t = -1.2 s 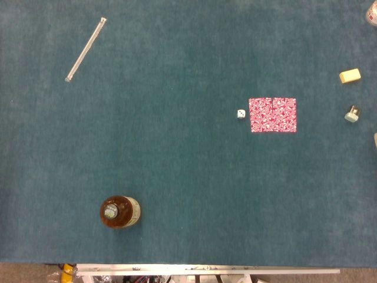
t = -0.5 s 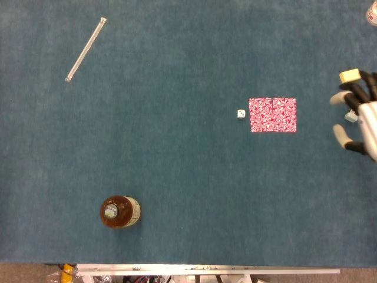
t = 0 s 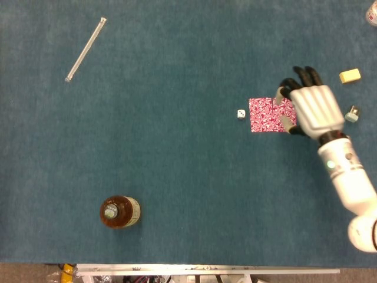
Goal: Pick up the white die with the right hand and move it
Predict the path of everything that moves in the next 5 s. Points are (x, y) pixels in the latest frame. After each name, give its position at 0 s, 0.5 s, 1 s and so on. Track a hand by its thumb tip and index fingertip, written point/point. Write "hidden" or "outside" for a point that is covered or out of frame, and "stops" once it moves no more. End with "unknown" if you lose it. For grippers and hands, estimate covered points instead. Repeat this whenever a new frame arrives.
white die: (242, 114) (242, 114) (242, 114) (242, 114) (242, 114) (241, 114) (243, 112) (246, 104) (201, 90) (166, 71) (161, 70)
robot hand: (283, 117)/(277, 103) (256, 120)/(251, 104) (243, 122)/(238, 109) (244, 120)/(240, 108) (243, 119)/(240, 109) (241, 119)/(238, 110) (242, 116)/(240, 107) (246, 110)/(244, 100) (238, 102)/(230, 76) (280, 102)/(272, 66) (323, 107)/(319, 68)

